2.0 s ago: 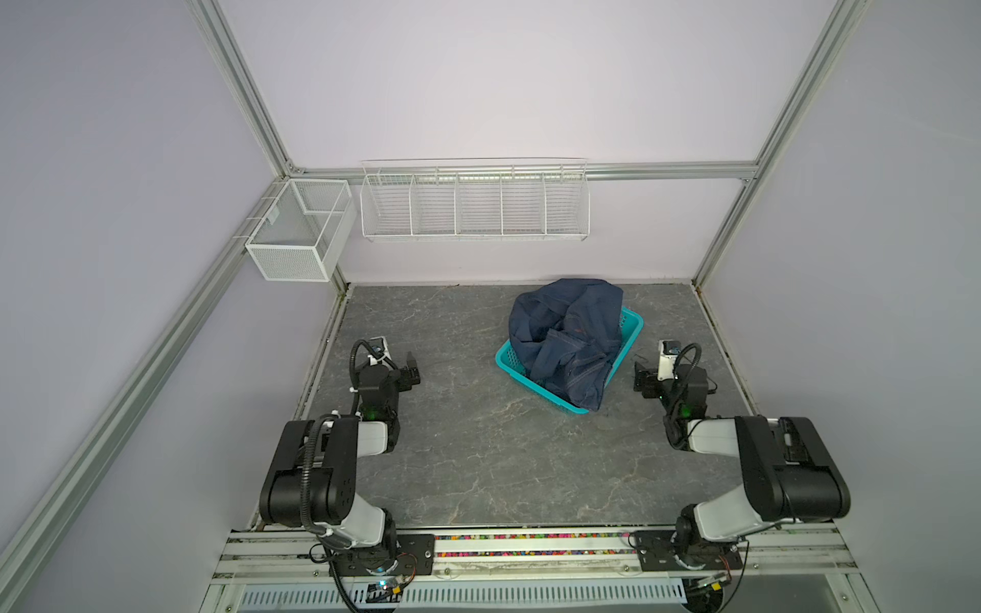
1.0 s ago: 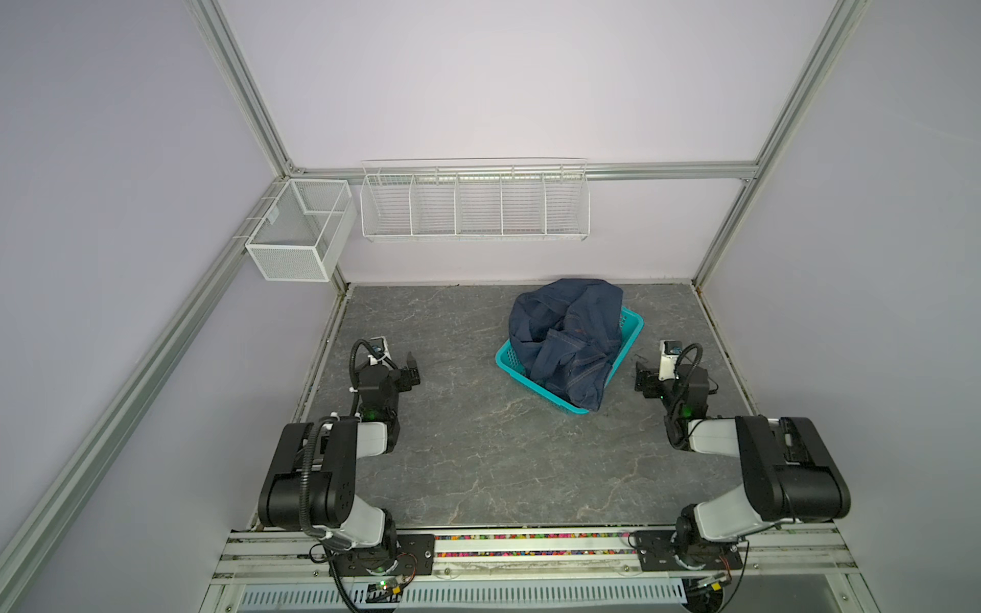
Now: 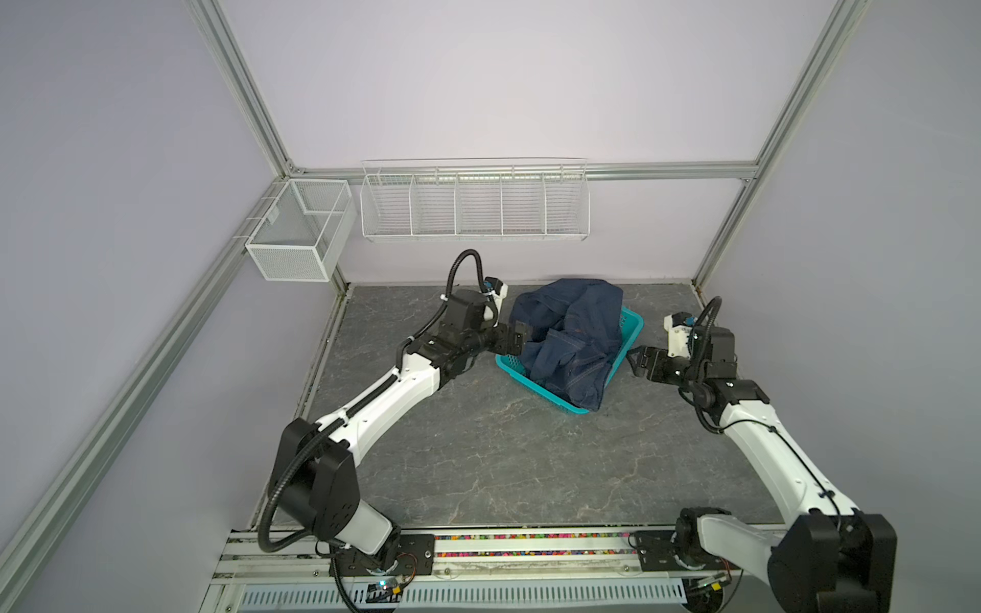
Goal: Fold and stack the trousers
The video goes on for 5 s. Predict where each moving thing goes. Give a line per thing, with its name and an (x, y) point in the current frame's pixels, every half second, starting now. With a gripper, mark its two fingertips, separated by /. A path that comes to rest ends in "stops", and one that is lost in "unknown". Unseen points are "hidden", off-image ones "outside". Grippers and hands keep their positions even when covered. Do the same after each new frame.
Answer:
dark blue jeans: (567, 337) (567, 337) (570, 336) (571, 332) (565, 326) (511, 344) (472, 374) (483, 385) stops
teal plastic basket: (570, 348) (570, 348) (570, 348) (570, 348) (571, 346) (589, 332) (611, 313) (619, 299) stops
robot's left gripper: (494, 321)/(528, 329) (557, 337)/(589, 348) (570, 355)/(592, 363) (579, 344)/(580, 344) (566, 312)/(567, 312) (488, 311)/(489, 311) (444, 362)/(444, 362) (507, 369)/(508, 369) (485, 359)/(501, 357) (437, 378)/(462, 375) (435, 397)/(460, 392)
robot's right gripper: (627, 354)/(656, 359) (622, 356)/(648, 368) (620, 348)/(648, 366) (620, 340)/(635, 353) (620, 347)/(623, 350) (642, 342)/(645, 345) (661, 330)/(663, 335) (654, 312)/(655, 324) (636, 313)/(651, 338) (563, 365)/(589, 365) (527, 404)/(550, 397)

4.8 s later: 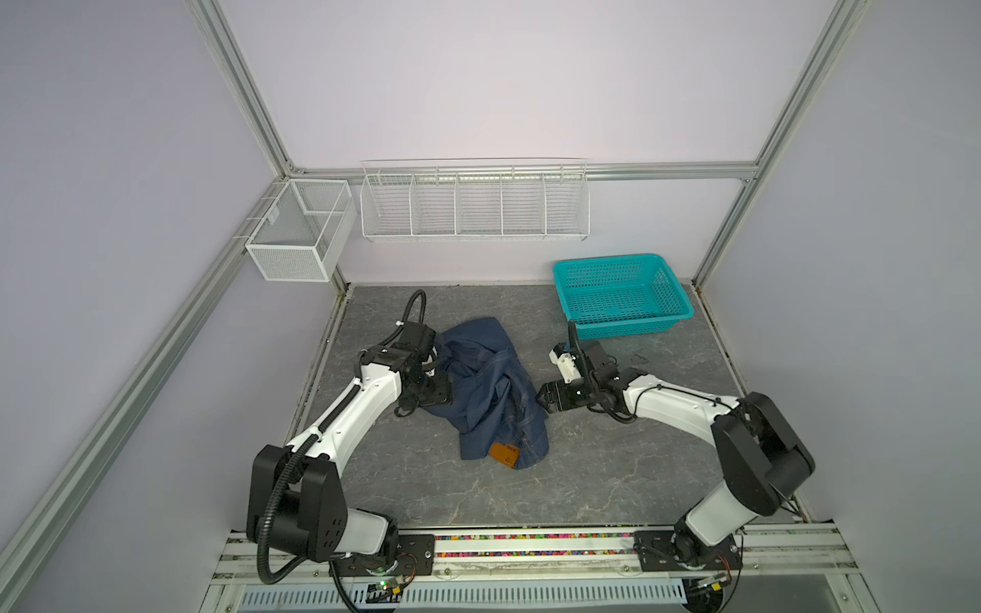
dark blue jeans: (487, 388) (487, 389) (488, 391) (488, 392) (505, 369) (501, 362) (495, 373) (504, 379) (510, 387) (509, 395) (509, 395)
robot's left gripper: (426, 402)/(452, 398) (441, 395)/(466, 389) (470, 389)/(496, 386) (498, 386)/(499, 386) (445, 342)/(445, 342) (372, 310)/(372, 310) (400, 355)/(400, 355) (399, 302)/(399, 302) (417, 400)/(417, 400) (390, 409)/(406, 402) (398, 372)/(423, 362)
robot's right gripper: (537, 398)/(561, 393) (515, 405)/(536, 397) (514, 414)/(533, 401) (526, 412)/(528, 411) (573, 360)/(574, 359) (611, 300)/(612, 299) (607, 349)/(608, 348) (620, 303)/(621, 302) (598, 422)/(598, 420) (590, 461)/(595, 437) (595, 403)/(623, 392)

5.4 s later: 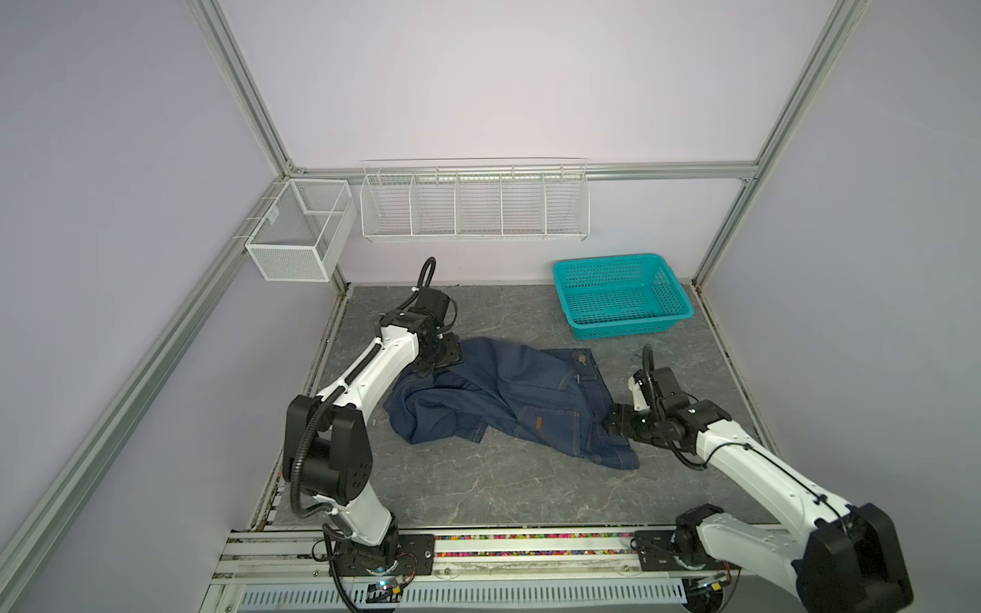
dark blue jeans: (509, 395) (509, 395) (508, 394) (508, 394) (509, 394) (511, 394) (516, 395) (520, 397) (523, 385) (528, 343) (524, 348)
robot's left gripper: (432, 367)/(458, 359) (439, 364)/(463, 356) (433, 361)/(457, 354) (431, 365)/(455, 358) (432, 365)/(456, 359) (423, 364)/(448, 358) (418, 352)/(439, 342) (428, 355)/(436, 351) (431, 339)/(431, 339) (400, 283)/(400, 283) (366, 283)/(366, 283)
robot's right gripper: (603, 423)/(633, 430) (581, 398)/(606, 403) (578, 389)/(590, 390) (565, 382)/(576, 382) (563, 374)/(574, 375) (582, 364)/(583, 364) (599, 360)/(600, 360) (609, 359)/(610, 359) (614, 351)/(616, 351) (638, 303)/(639, 303) (651, 299)/(653, 299)

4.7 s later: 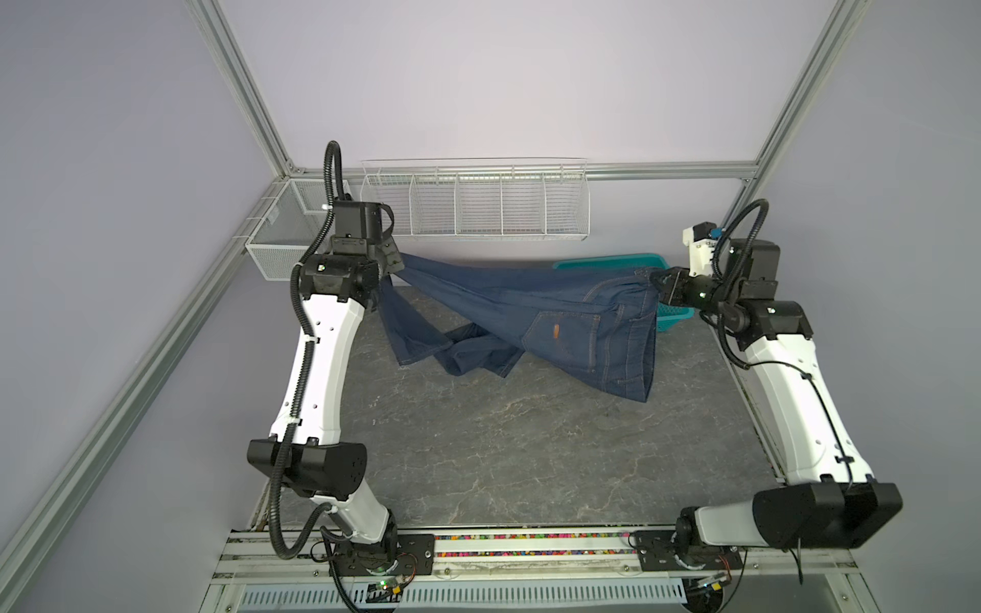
dark blue jeans: (530, 319) (520, 367) (517, 396) (520, 400) (518, 389) (511, 360) (501, 360) (536, 400) (549, 421) (541, 425) (533, 425)
robot's left gripper: (377, 256)/(377, 256) (383, 344)/(383, 344) (394, 395)/(394, 395) (395, 399)/(395, 399) (394, 401)/(395, 401) (371, 354)/(371, 354) (370, 358)/(370, 358) (412, 441)/(412, 441) (400, 463)/(401, 463) (381, 449)/(400, 437) (367, 425)/(391, 410)
robot's right gripper: (651, 277)/(652, 277) (634, 355)/(636, 355) (606, 405)/(619, 410) (619, 440)/(643, 454) (618, 459)/(626, 466) (633, 344)/(635, 345) (640, 326)/(642, 328) (653, 452)/(656, 454) (677, 469)/(692, 484) (636, 449)/(656, 462) (619, 460)/(643, 473)

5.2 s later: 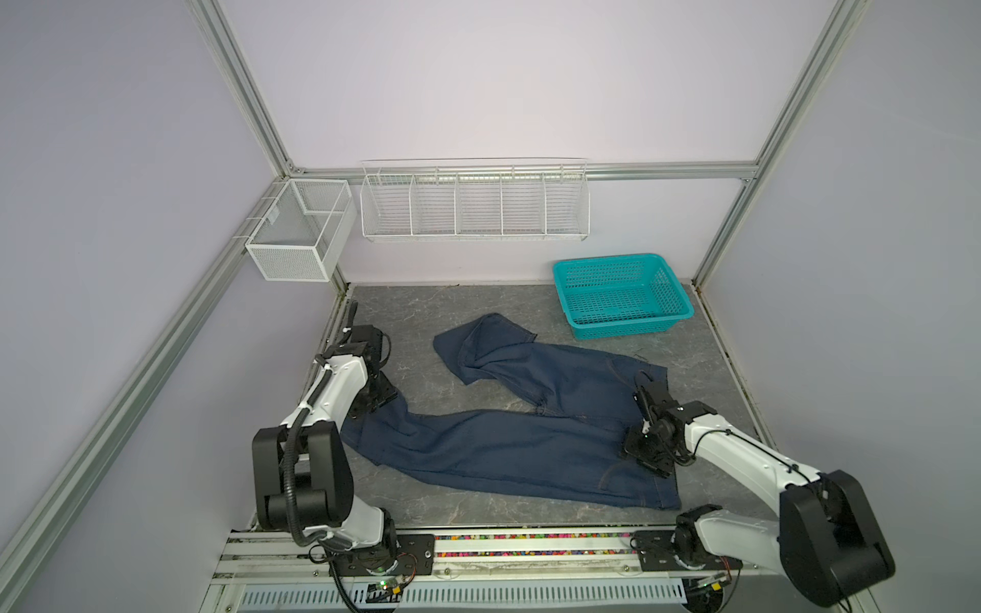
robot's left gripper: (360, 418)/(384, 403) (371, 407)/(395, 395) (355, 446)/(377, 428) (368, 454)/(375, 447) (355, 433)/(355, 433) (335, 383)/(335, 383) (334, 373)/(344, 371) (333, 402)/(352, 394) (340, 418)/(350, 401) (342, 415)/(346, 407) (324, 406)/(324, 406)
robot's right gripper: (620, 456)/(646, 469) (648, 453)/(674, 469) (655, 455)/(681, 471) (655, 455)/(681, 471) (658, 455)/(684, 471) (659, 455)/(685, 471) (660, 453)/(687, 470) (645, 415)/(671, 428) (607, 414)/(634, 416) (607, 415)/(633, 416) (614, 421)/(641, 423)

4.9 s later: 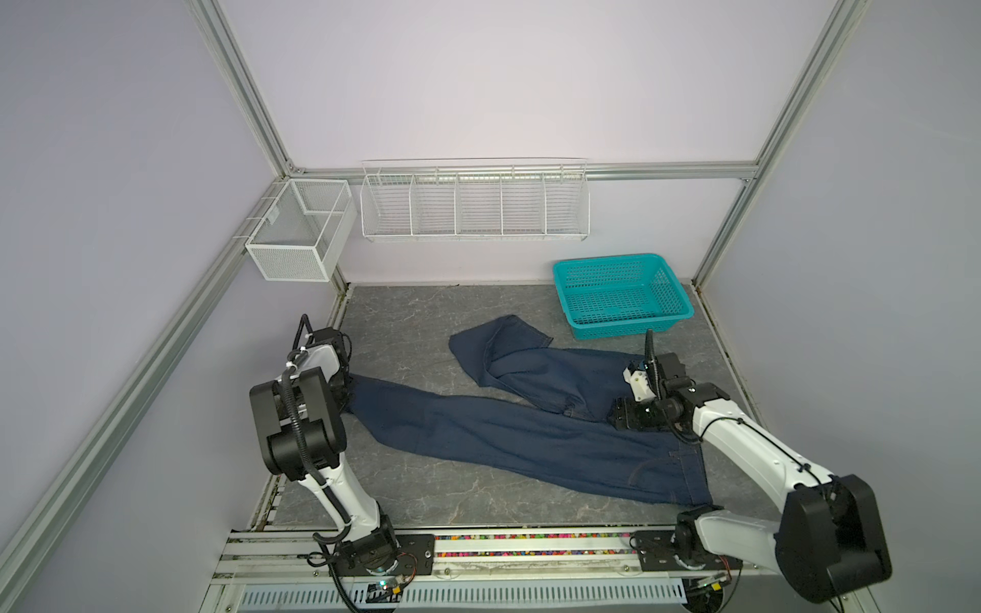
robot's left gripper: (336, 412)/(336, 412) (306, 421)/(311, 417) (332, 408)/(350, 394) (432, 346)/(452, 338) (482, 313)/(501, 312) (500, 325)/(512, 326) (489, 323)/(489, 323) (426, 334)/(426, 334) (406, 411)/(417, 407) (434, 368)/(459, 365) (480, 382)/(498, 382)
robot's right gripper: (608, 419)/(634, 420) (627, 425)/(655, 430) (638, 423)/(667, 433) (639, 399)/(668, 412) (645, 389)/(675, 402) (641, 399)/(670, 412) (647, 396)/(672, 410) (656, 395)/(681, 409) stops

